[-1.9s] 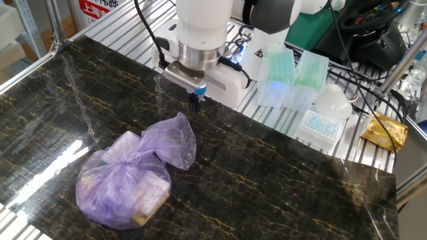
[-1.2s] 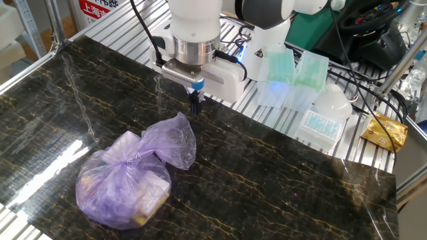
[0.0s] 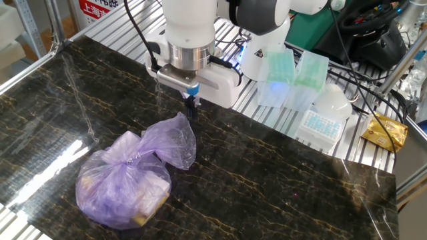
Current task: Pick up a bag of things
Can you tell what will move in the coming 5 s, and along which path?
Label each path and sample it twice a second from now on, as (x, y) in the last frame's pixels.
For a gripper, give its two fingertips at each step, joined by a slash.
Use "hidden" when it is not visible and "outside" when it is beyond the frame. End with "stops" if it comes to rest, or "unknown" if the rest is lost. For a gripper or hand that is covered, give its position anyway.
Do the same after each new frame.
gripper: (191, 116)/(191, 116) (184, 119)/(184, 119) (178, 126)/(178, 126) (176, 126)/(176, 126) (173, 124)/(173, 124) (174, 125)/(174, 125) (174, 125)/(174, 125) (173, 125)/(173, 125) (165, 133)/(165, 133) (154, 139)/(154, 139) (146, 143)/(146, 143)

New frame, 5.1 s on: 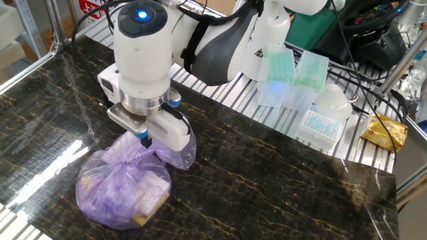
gripper: (145, 144)/(145, 144) (142, 145)/(142, 145) (140, 146)/(140, 146) (140, 146)/(140, 146) (140, 146)/(140, 146) (127, 136)/(153, 156) (129, 136)/(153, 156) (128, 138)/(152, 159) (124, 141)/(149, 161) (120, 149)/(145, 169) (117, 154)/(141, 173)

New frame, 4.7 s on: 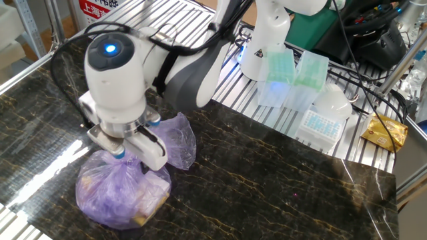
filled purple plastic bag: (133, 175) (133, 175) (133, 175) (133, 175) (133, 175) (134, 175) (134, 175) (135, 176) (135, 176) (137, 170) (139, 166)
gripper: (118, 151)/(143, 170) (117, 154)/(141, 173) (116, 154)/(140, 174) (115, 157)/(139, 176) (117, 159)/(140, 177) (117, 159)/(140, 178) (117, 159)/(140, 178) (117, 159)/(140, 178) (117, 159)/(140, 178) (128, 167)/(128, 167) (127, 157)/(127, 157)

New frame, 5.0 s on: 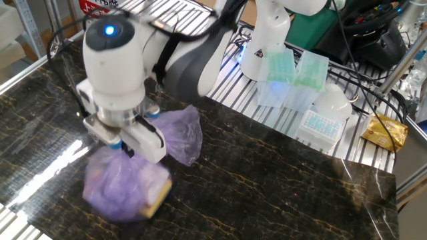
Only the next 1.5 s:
filled purple plastic bag: (139, 166) (143, 157) (148, 148) (152, 139)
gripper: (127, 156)/(127, 156) (131, 143)/(131, 143) (134, 130)/(134, 130) (135, 126)/(135, 126)

